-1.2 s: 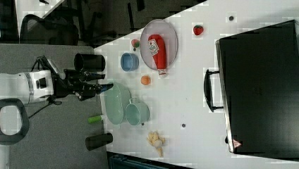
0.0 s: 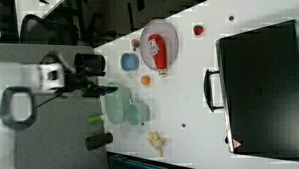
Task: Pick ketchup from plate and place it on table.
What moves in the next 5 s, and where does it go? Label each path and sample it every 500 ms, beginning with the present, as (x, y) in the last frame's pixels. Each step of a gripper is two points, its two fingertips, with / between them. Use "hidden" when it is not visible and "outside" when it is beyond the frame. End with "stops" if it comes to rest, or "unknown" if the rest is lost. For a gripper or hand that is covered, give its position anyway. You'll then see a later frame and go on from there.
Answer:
red ketchup bottle: (158, 53) (158, 53) (158, 53) (158, 53) (158, 53) (158, 52) (147, 55) (121, 63) (135, 78) (159, 95) (173, 104)
black robot gripper: (105, 74)/(117, 89) (125, 66)/(135, 76) (145, 59)/(153, 63) (157, 54)/(164, 55) (158, 53)/(164, 54) (159, 52)/(164, 52) (149, 55)/(153, 55) (123, 62)/(127, 62) (136, 78)/(141, 79) (160, 95)/(165, 97) (168, 102)/(176, 105)

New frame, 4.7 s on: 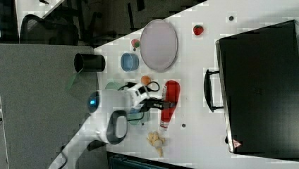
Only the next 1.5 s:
red ketchup bottle: (170, 103) (176, 105) (181, 107) (181, 107)
black robot gripper: (171, 103)/(175, 105) (167, 100)/(177, 104) (152, 97)/(166, 104) (104, 93)/(118, 107)

